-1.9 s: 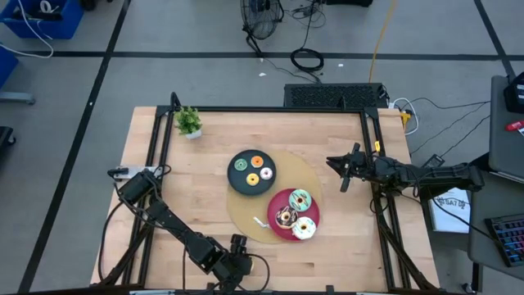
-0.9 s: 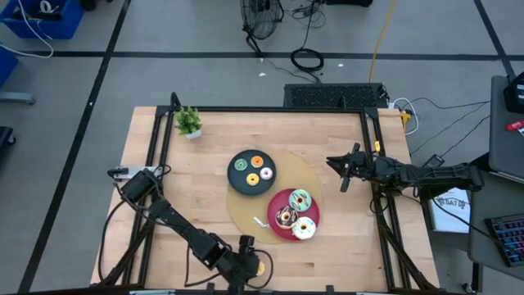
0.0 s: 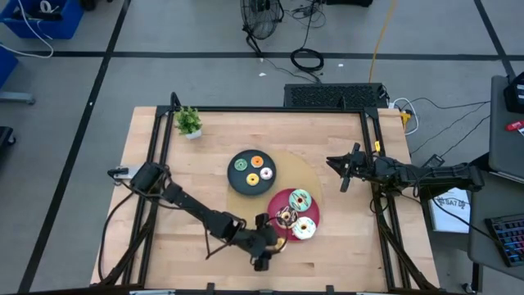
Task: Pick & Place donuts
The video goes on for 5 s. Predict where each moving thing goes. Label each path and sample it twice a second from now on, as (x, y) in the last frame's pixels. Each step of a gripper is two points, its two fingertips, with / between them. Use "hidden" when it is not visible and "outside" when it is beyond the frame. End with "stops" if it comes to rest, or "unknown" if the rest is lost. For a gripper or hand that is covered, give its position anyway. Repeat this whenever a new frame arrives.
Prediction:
small yellow donut: (278, 244) (287, 227) (285, 209) (283, 191) (260, 179) (247, 178) hidden hidden hidden hidden hidden
robot's left gripper: (281, 238)/(282, 252) (289, 221)/(290, 234) (301, 206)/(302, 219) (297, 184)/(299, 197) (251, 167)/(254, 179) (233, 166)/(239, 177) (236, 172)/(241, 181) stops

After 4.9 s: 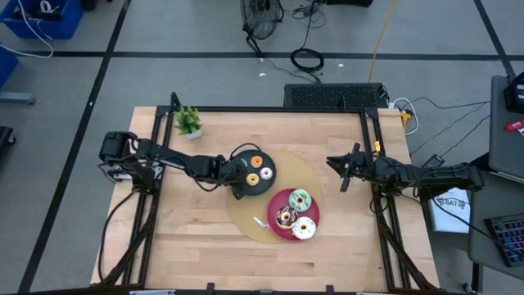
robot's left gripper: (237, 172)/(244, 182) (238, 168)/(247, 183) (250, 165)/(257, 182) (249, 155)/(254, 177) (219, 153)/(222, 178) (199, 153)/(200, 174) (203, 162)/(202, 182) (206, 165)/(205, 184) stops

